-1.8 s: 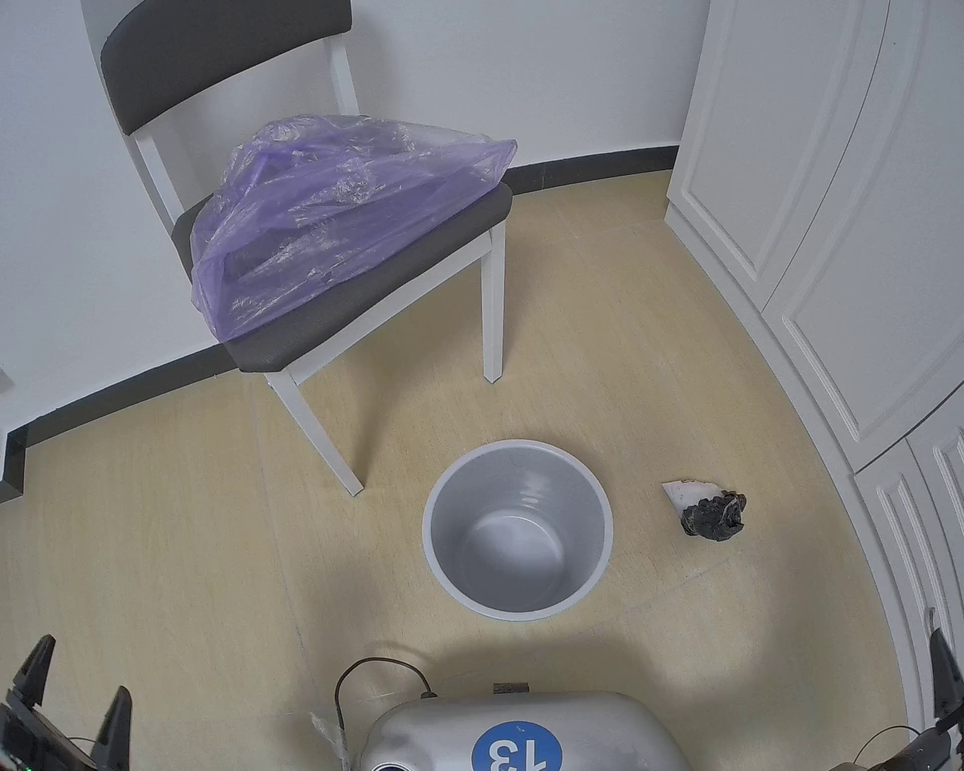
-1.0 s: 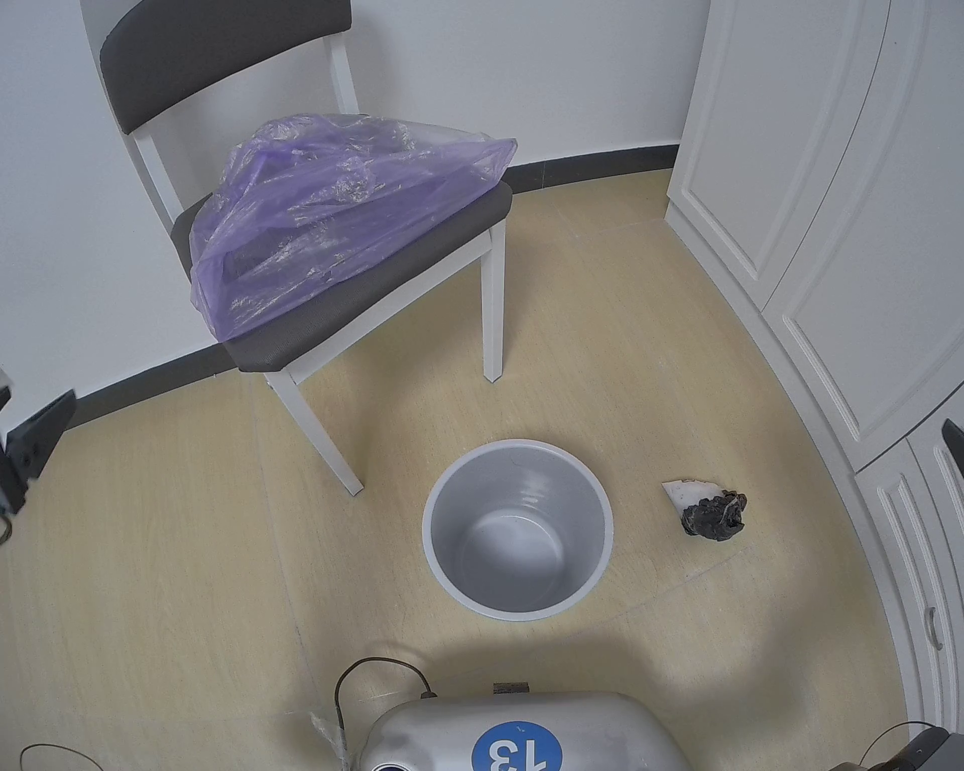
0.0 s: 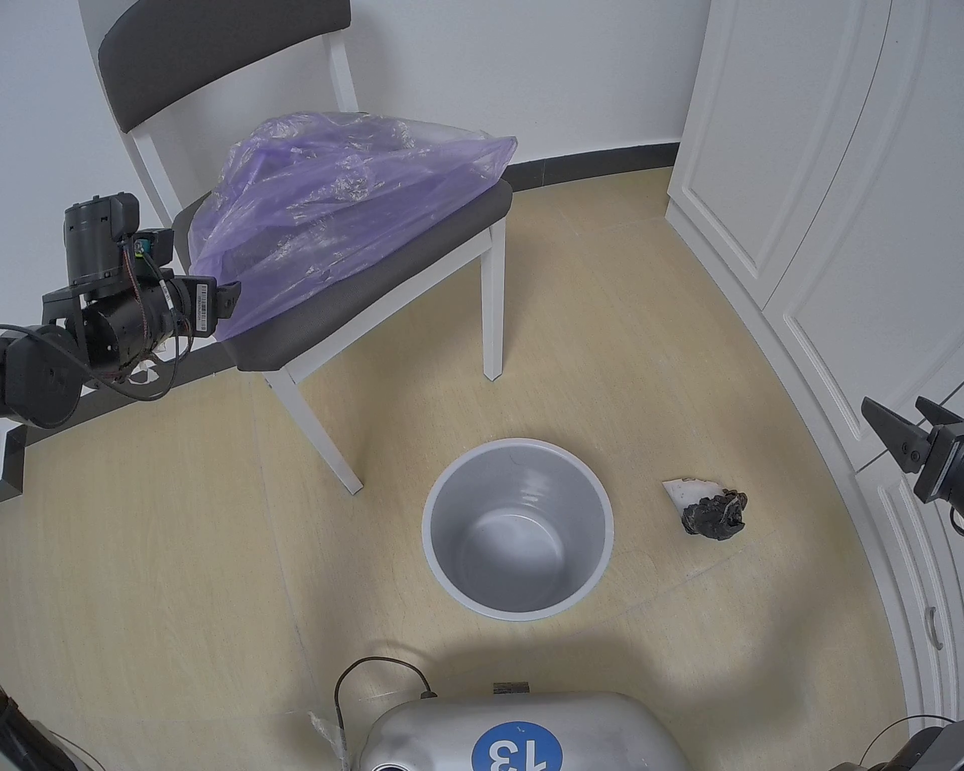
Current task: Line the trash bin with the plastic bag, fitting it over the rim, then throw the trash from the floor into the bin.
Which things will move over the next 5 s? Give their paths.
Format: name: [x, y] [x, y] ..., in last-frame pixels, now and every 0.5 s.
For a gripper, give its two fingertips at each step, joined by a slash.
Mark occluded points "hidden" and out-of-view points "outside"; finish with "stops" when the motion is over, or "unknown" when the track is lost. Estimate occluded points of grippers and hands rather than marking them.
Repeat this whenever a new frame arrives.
purple plastic bag: [328, 211] [328, 211] [328, 209] [343, 203] [363, 167] [405, 198] [412, 240] [419, 250] [404, 235] [396, 227] [396, 231]
robot's left gripper: [162, 285]/[238, 291] [163, 282]/[238, 286] [194, 292]/[199, 292] [237, 238]/[241, 238] [311, 106]/[317, 106] [321, 94]/[327, 95] [358, 46]/[366, 47] [373, 25]/[381, 25] [336, 6]/[344, 5] [337, 3]/[345, 2] outside
robot's right gripper: [871, 401]/[921, 402] [872, 399]/[921, 400] [873, 394]/[922, 398] [825, 432]/[873, 419] [749, 410]/[804, 408] [740, 322]/[800, 342] [730, 355]/[791, 367] [660, 425]/[733, 418] [636, 396]/[709, 395] [634, 385]/[705, 388] [602, 387]/[667, 403]

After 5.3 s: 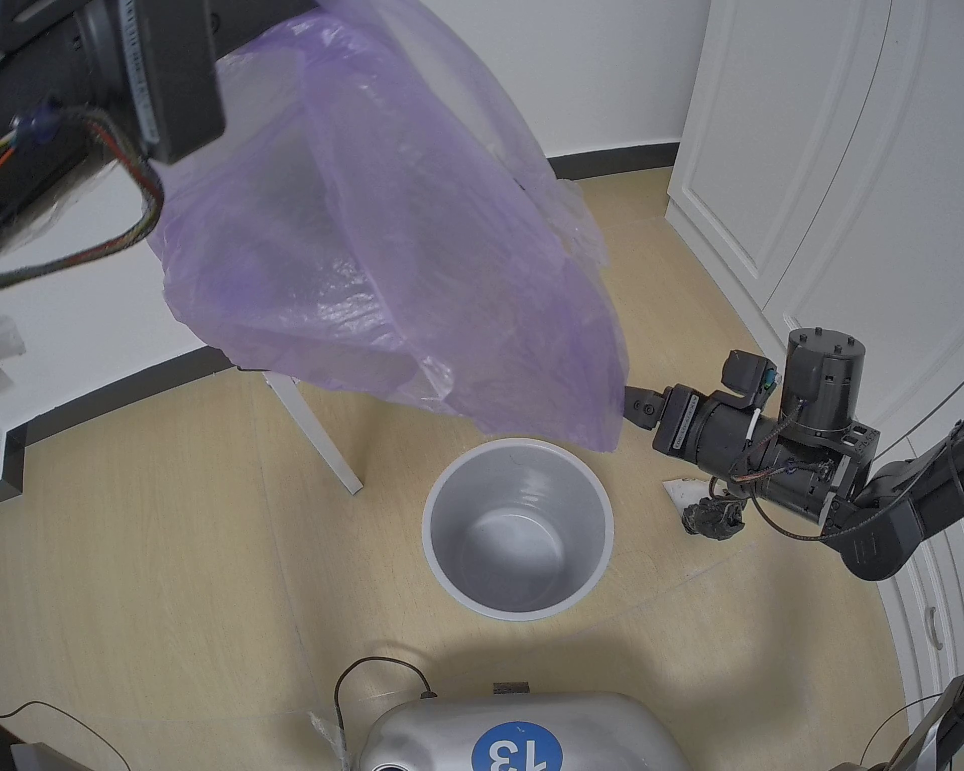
purple plastic bag: [392, 233] [389, 226] [399, 230] [423, 262] [451, 353] [479, 458] [492, 545] [495, 548] [514, 529] [543, 533] [551, 534]
robot's left gripper: outside outside outside [346, 51]/[354, 52] [313, 222]/[320, 225] [263, 412]/[268, 415] [311, 502]/[316, 506] [478, 470]/[483, 473] [503, 451]/[507, 453] [518, 457]/[523, 459] [548, 467]/[553, 468]
robot's right gripper: [594, 387]/[652, 413] [568, 392]/[621, 424] [582, 428]/[591, 432] [606, 444]/[609, 444] [672, 463]/[675, 464] [741, 503]/[744, 502] [714, 473]/[718, 471] [599, 438]/[603, 436] [622, 457]/[626, 455] [631, 466]/[635, 464] [656, 471]/[660, 469]

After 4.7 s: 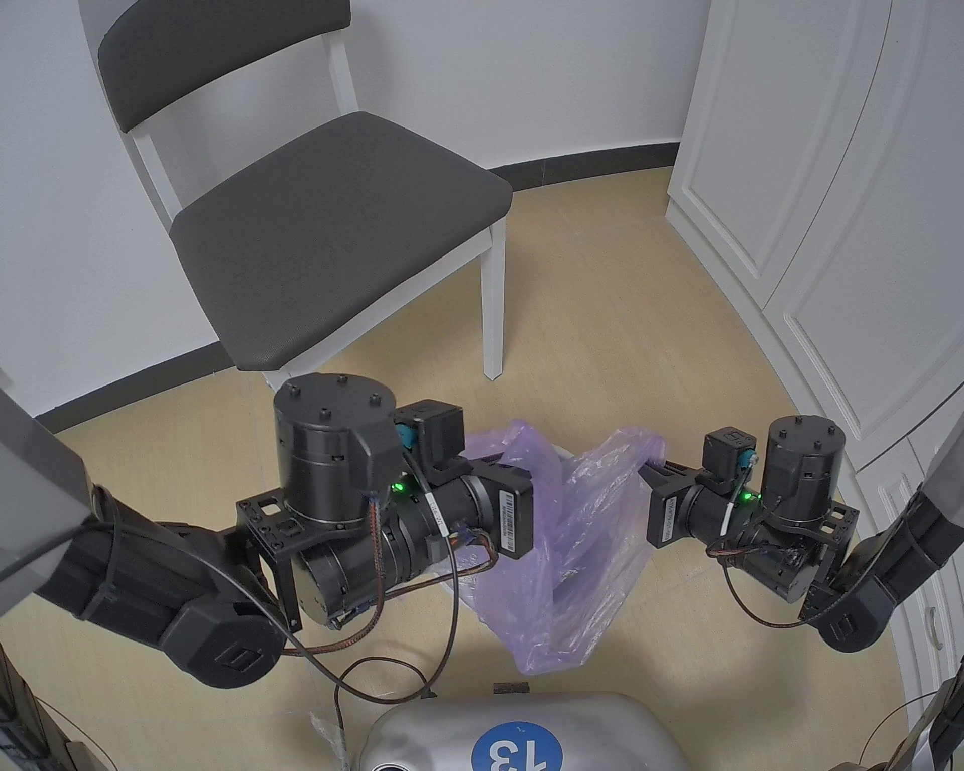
purple plastic bag: [554, 538] [549, 531] [539, 529] [533, 531] [534, 544] [536, 550] [536, 552] [536, 550] [534, 547] [531, 540] [530, 534]
robot's left gripper: [541, 463]/[546, 464] [537, 456]/[542, 457] [502, 444]/[506, 444] [472, 449]/[475, 449] [515, 472]/[518, 473] [530, 483]/[532, 483] [490, 489]/[492, 489] [501, 488]/[504, 488] [517, 499]/[519, 500] [441, 488]/[443, 488] [414, 513]/[416, 514]
robot's right gripper: [644, 464]/[648, 463] [649, 471]/[652, 470] [621, 472]/[625, 470] [615, 469]/[618, 467] [608, 488]/[611, 487] [629, 504]/[632, 503] [617, 476]/[620, 475] [616, 480]/[620, 479] [617, 486]/[621, 485] [614, 464]/[618, 463] [666, 465]/[669, 464]

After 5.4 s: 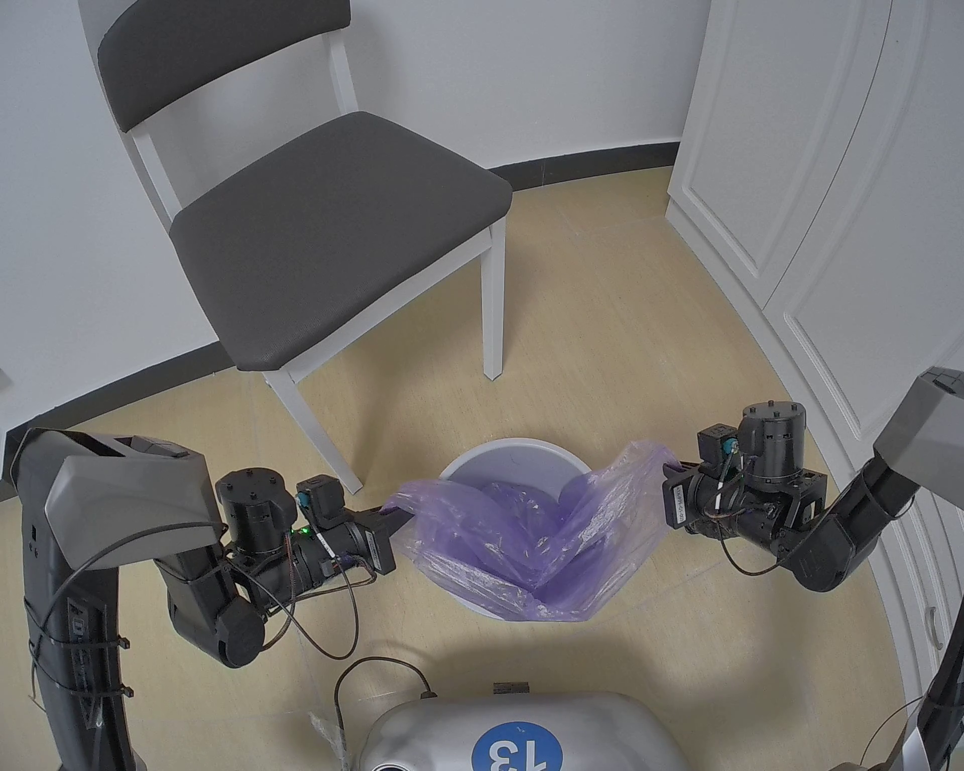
purple plastic bag: [536, 536] [539, 535] [541, 539] [542, 539] [547, 539] [527, 515] [530, 519] [533, 523] [518, 534] [519, 552] [520, 558]
robot's left gripper: [417, 508]/[419, 509] [422, 505]/[425, 506] [427, 517]/[430, 518] [428, 514]/[431, 515] [430, 515]/[433, 516] [384, 479]/[387, 480] [415, 474]/[418, 475] [441, 470]/[444, 470] [426, 483]/[429, 483] [390, 525]/[392, 525] [394, 556]/[397, 557]
robot's right gripper: [667, 468]/[670, 467] [675, 457]/[679, 456] [673, 458]/[677, 457] [674, 458]/[678, 457] [680, 456]/[684, 455] [681, 442]/[685, 440] [674, 449]/[677, 447] [623, 441]/[626, 439] [596, 467]/[599, 465] [671, 501]/[675, 498] [687, 538]/[690, 535]

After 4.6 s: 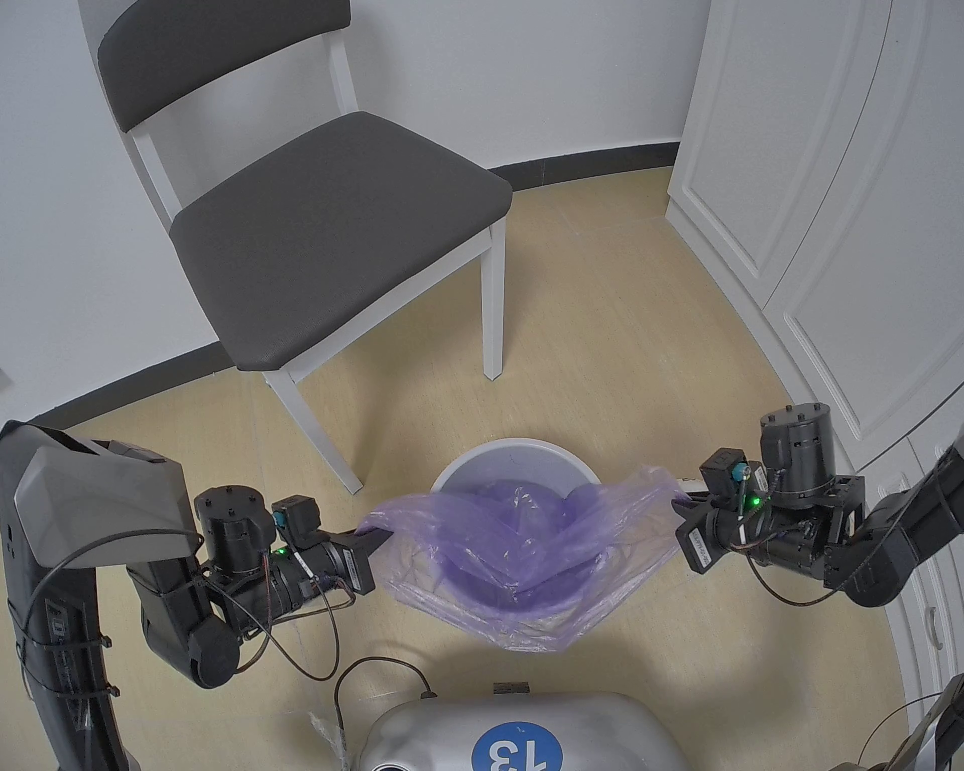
purple plastic bag: [520, 556] [520, 559] [520, 563] [522, 566] [521, 565] [521, 564] [522, 561] [523, 559] [525, 556] [527, 546] [528, 534]
robot's left gripper: [390, 535]/[393, 536] [396, 554]/[399, 554] [407, 521]/[409, 522] [399, 539]/[401, 539] [393, 541]/[396, 542] [395, 542]/[398, 542] [367, 536]/[424, 553] stops
robot's right gripper: [679, 507]/[682, 504] [683, 529]/[686, 526] [657, 529]/[660, 526] [659, 553]/[689, 531] [659, 532]/[724, 471] [536, 506]/[608, 445] [476, 537]/[539, 483] [478, 563]/[537, 509] [504, 542]/[507, 540] [527, 477]/[529, 474] [510, 421]/[514, 419]

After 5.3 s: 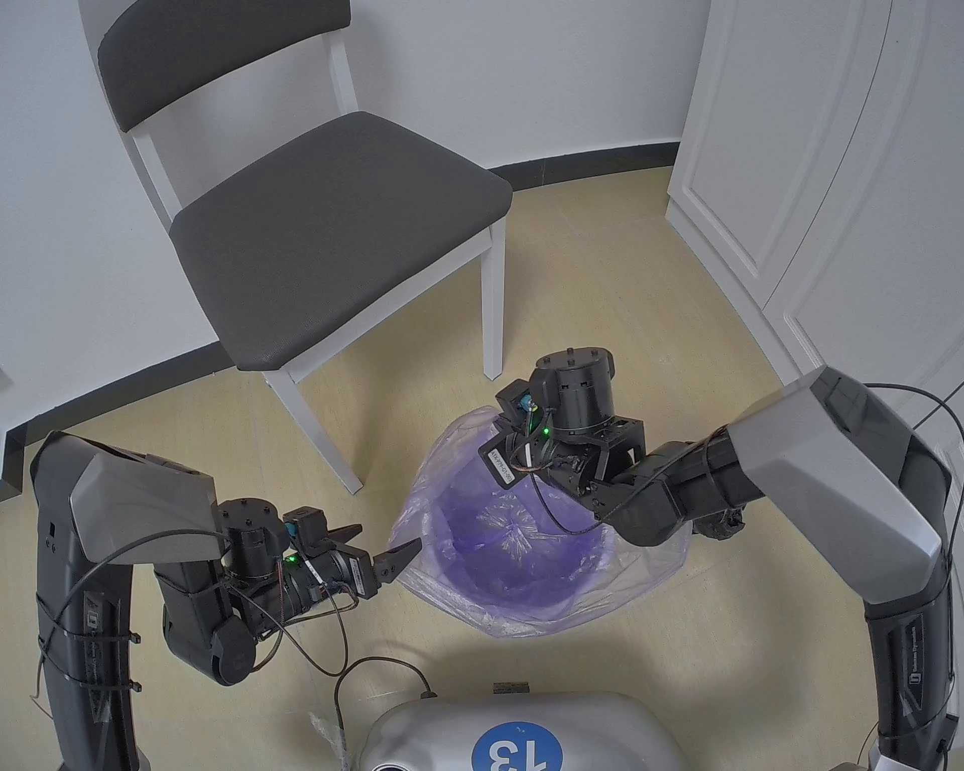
robot's left gripper: [363, 531]/[420, 548] [362, 530]/[419, 546] [362, 522]/[420, 538] [362, 508]/[424, 521] [356, 504]/[417, 514] [353, 505]/[416, 515] [353, 506]/[416, 516] [352, 505]/[416, 514] [351, 504]/[415, 514] [351, 509]/[414, 519] [350, 495]/[414, 501]
robot's right gripper: [495, 418]/[498, 415] [458, 404]/[499, 380] [473, 428]/[544, 384] [556, 520]/[613, 458] [569, 482]/[627, 429] [570, 460]/[634, 419] [572, 460]/[635, 421] [570, 450]/[635, 413] [573, 441]/[637, 405] [570, 443]/[634, 406] [582, 441]/[644, 404]

